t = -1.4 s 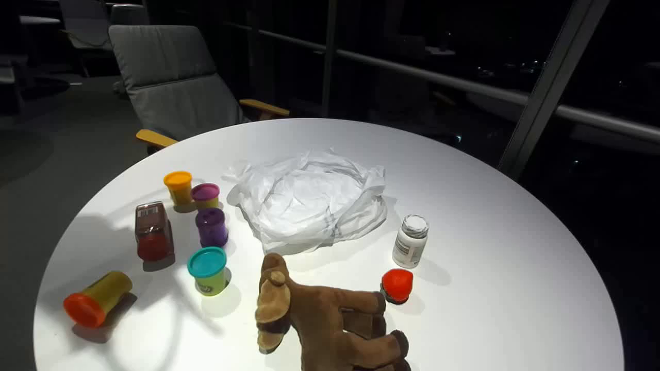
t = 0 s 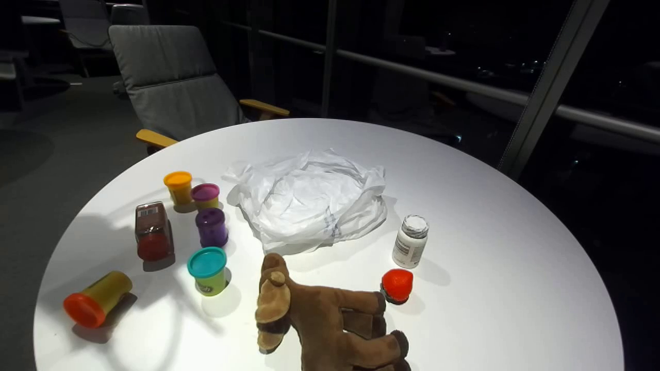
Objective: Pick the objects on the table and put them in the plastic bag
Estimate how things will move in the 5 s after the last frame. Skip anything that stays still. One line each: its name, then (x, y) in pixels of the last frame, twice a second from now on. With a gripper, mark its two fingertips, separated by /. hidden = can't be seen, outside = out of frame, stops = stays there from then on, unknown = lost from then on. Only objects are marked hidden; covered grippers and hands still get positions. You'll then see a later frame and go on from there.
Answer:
yellow tub with teal lid: (208, 271) (208, 271) (208, 271) (208, 271) (208, 271) (208, 271) (211, 273) (220, 248) (247, 175) (298, 147) (337, 178)
gripper: (5, 109)/outside (50, 141)/(20, 103) (172, 200)/(133, 163) (225, 250)/(183, 212) (237, 285)/(195, 250) (227, 283)/(185, 251) (232, 289)/(206, 268) (236, 267)/(217, 250) (251, 179)/(235, 169) (313, 143)/(298, 134) (352, 191)/(337, 179)

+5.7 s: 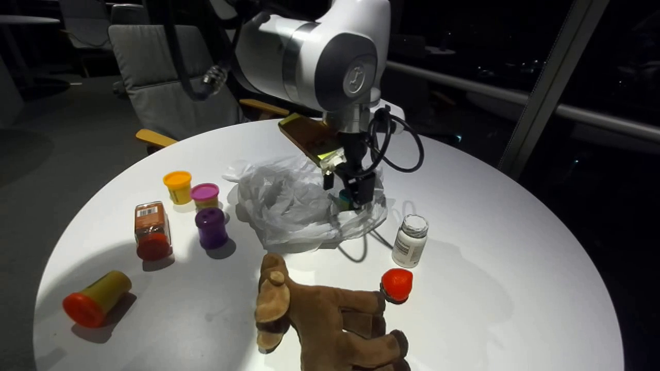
gripper: (353, 214)/(329, 192) (284, 228)/(257, 203) (259, 223)/(226, 192) (320, 233)/(277, 195) (385, 203)/(333, 170) (433, 198)/(381, 166) (462, 222)/(407, 185) (460, 221)/(406, 185) (460, 221)/(406, 185) (443, 234)/(394, 199) (437, 257)/(394, 225)

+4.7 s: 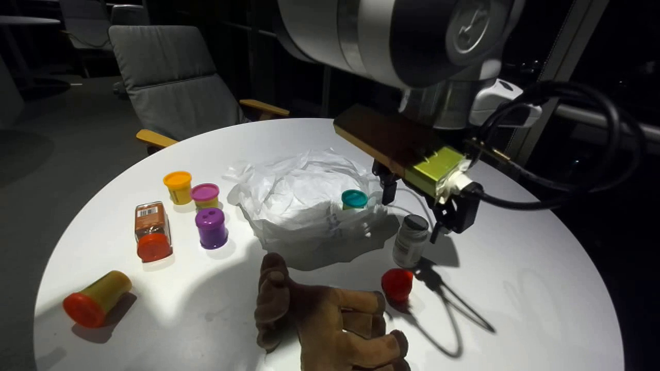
white pill bottle: (410, 241) (414, 244) (433, 254) (400, 201) (367, 149) (324, 176) (332, 178) (335, 179) (335, 179) hidden hidden
gripper: (436, 240)/(390, 206) (439, 265)/(400, 236) (442, 264)/(419, 246) (453, 215)/(429, 201) (372, 153)/(354, 144) (326, 183)/(312, 174) (340, 187)/(324, 177) (368, 173)/(339, 157) (408, 194)/(366, 176) (417, 284)/(367, 251) (418, 306)/(368, 268)

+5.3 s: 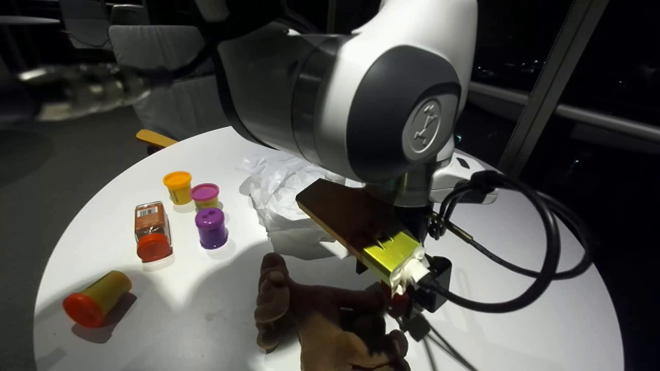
red toy strawberry: (397, 284) hidden hidden hidden hidden hidden (404, 237) (336, 185) (305, 215) stops
gripper: (411, 315)/(364, 274) (398, 317)/(375, 294) (411, 309)/(390, 289) (433, 315)/(388, 277) (434, 306)/(399, 278) (441, 308)/(419, 291) (420, 257)/(400, 244) (349, 204)/(334, 195) (320, 227)/(303, 214) (337, 183)/(307, 164) (298, 154)/(266, 136)

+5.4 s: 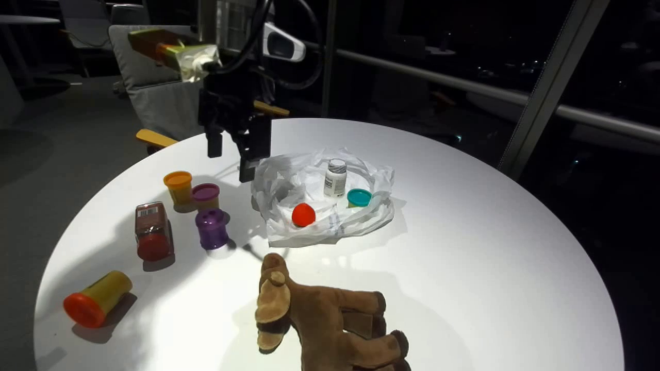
purple plastic shaker: (211, 228) (211, 228) (212, 228) (214, 232) (234, 222) (266, 185) (280, 176) (285, 185) (290, 193) (294, 199) (294, 199)
gripper: (247, 181)/(216, 159) (212, 221)/(181, 197) (212, 236)/(180, 211) (231, 248)/(204, 228) (239, 238)/(222, 226) (276, 176)/(260, 168) (291, 197)/(277, 188) (307, 204)/(288, 190) (317, 155)/(290, 139) (256, 157)/(231, 141) (215, 188)/(193, 170)

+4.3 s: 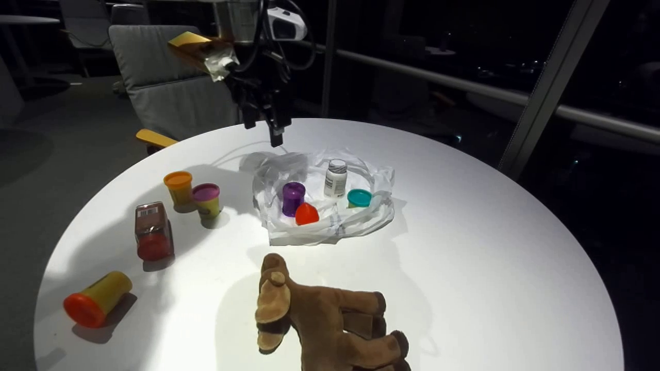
yellow tub with magenta lid: (206, 201) (206, 201) (206, 201) (208, 200) (218, 196) (275, 152) (323, 185) (324, 192) (325, 198) stops
gripper: (276, 145)/(251, 129) (224, 181)/(201, 164) (211, 197)/(189, 176) (213, 213)/(193, 193) (223, 209)/(212, 197) (285, 155)/(272, 147) (328, 193)/(316, 182) (329, 206)/(319, 193) (337, 151)/(315, 132) (248, 126)/(223, 110) (178, 154)/(150, 136)

